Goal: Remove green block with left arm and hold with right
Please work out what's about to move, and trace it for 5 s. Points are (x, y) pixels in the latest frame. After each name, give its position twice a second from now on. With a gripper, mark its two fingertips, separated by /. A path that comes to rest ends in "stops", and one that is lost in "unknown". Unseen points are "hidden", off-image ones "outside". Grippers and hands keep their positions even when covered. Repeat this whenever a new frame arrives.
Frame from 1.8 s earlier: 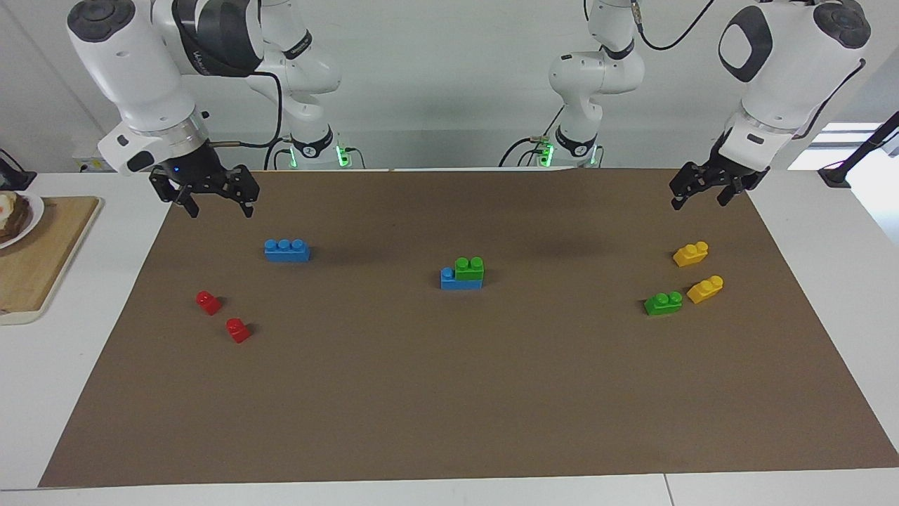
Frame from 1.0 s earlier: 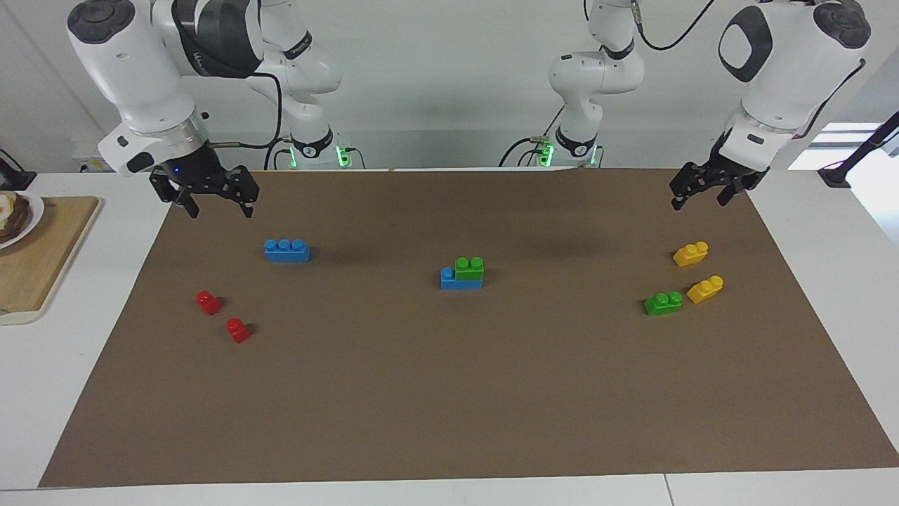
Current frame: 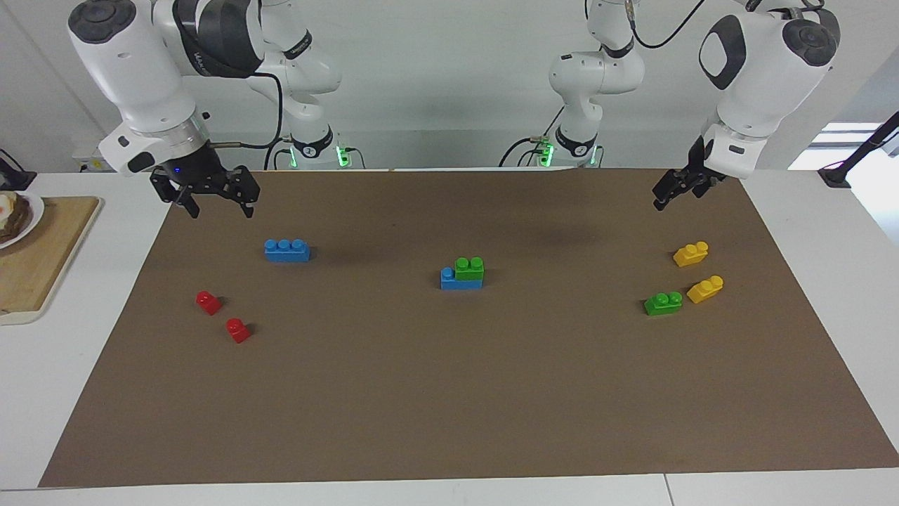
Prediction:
robot's left gripper: (661, 206)/(697, 194) (635, 214)/(662, 193) (574, 236)/(580, 205) (532, 242)/(520, 207) (492, 264)/(482, 230) (488, 268)/(480, 235) (489, 273)/(479, 241) (487, 279)/(478, 247) (487, 284)/(478, 252) (479, 288)/(469, 256) (474, 288)/(466, 256)
robot's right gripper: (198, 214)/(248, 214) (251, 207)/(282, 226) (325, 204)/(339, 233) (366, 219)/(368, 254) (399, 238)/(401, 271) (423, 251)/(424, 282) (429, 253)/(431, 284) (437, 255)/(441, 286) (447, 258)/(452, 287) (444, 261)/(448, 291) (445, 269)/(448, 288)

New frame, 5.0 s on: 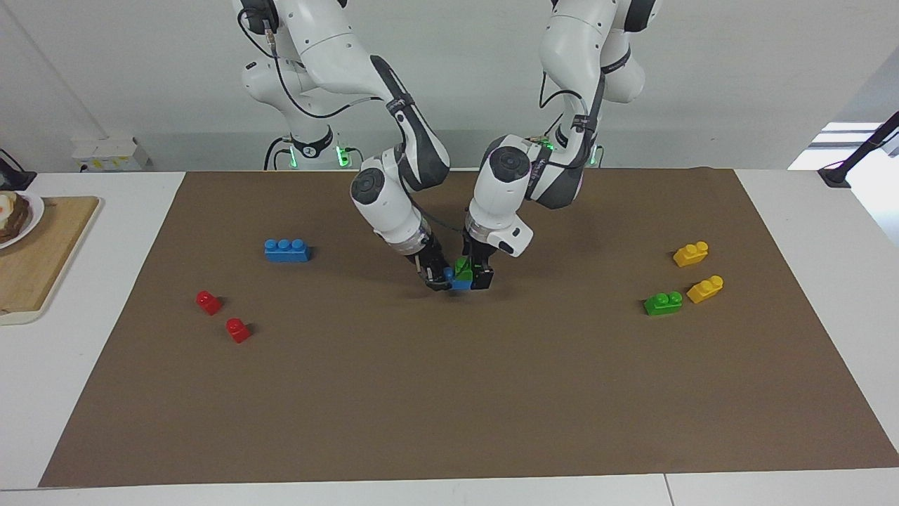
green block: (469, 268) (469, 266) (470, 266) (471, 266) (471, 264) (475, 261) (489, 256) (528, 234) (593, 216) (639, 221) (645, 237)
long blue block: (461, 280) (462, 277) (463, 276) (464, 275) (464, 275) (464, 275) (464, 275) (451, 280) (381, 278) (318, 277) (302, 279)
robot's left gripper: (475, 288)/(466, 257) (475, 288)/(466, 257) (473, 284)/(467, 261) (471, 278)/(468, 258) (471, 276)/(468, 258) (470, 273)/(469, 262) (489, 265)/(488, 253) (536, 236)/(539, 224) (595, 218)/(603, 209) (630, 218)/(642, 216) (639, 240)/(651, 239)
robot's right gripper: (446, 269)/(448, 288) (447, 274)/(448, 285) (447, 274)/(448, 285) (447, 274)/(448, 285) (447, 274)/(448, 285) (447, 274)/(448, 285) (447, 274)/(448, 285) (433, 280)/(435, 292) (362, 277)/(362, 290) (304, 276)/(303, 289) (286, 279)/(285, 291)

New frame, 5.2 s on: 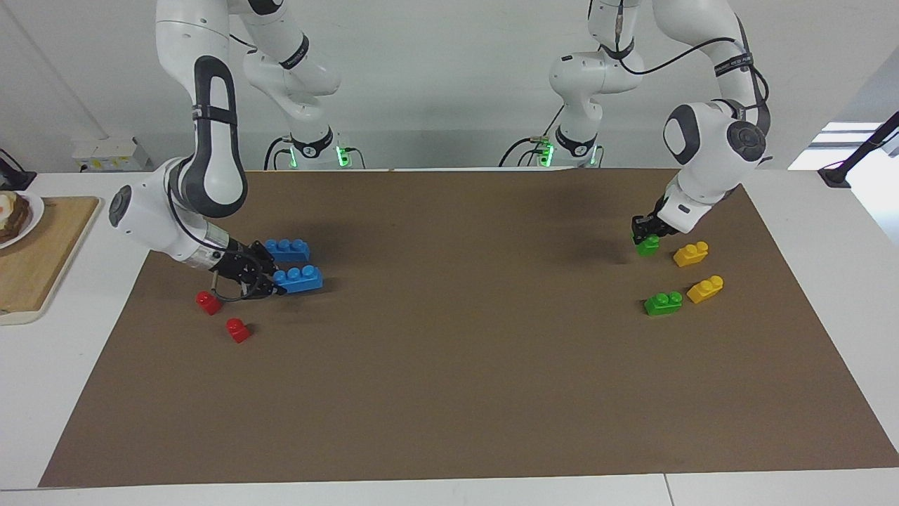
robot's left gripper: (637, 242)/(650, 241) (632, 255)/(644, 253) (630, 255)/(642, 254) (627, 253)/(660, 249) (649, 236)/(686, 233) (668, 212)/(709, 208) (669, 211)/(710, 208) (669, 218)/(711, 216) (663, 210)/(705, 207) stops
robot's right gripper: (284, 281)/(284, 293) (277, 288)/(276, 300) (278, 288)/(277, 300) (275, 282)/(273, 307) (269, 264)/(264, 299) (244, 248)/(245, 282) (223, 223)/(253, 241) (202, 216)/(249, 219) (197, 215)/(245, 218) (192, 215)/(241, 217) (190, 215)/(239, 217)

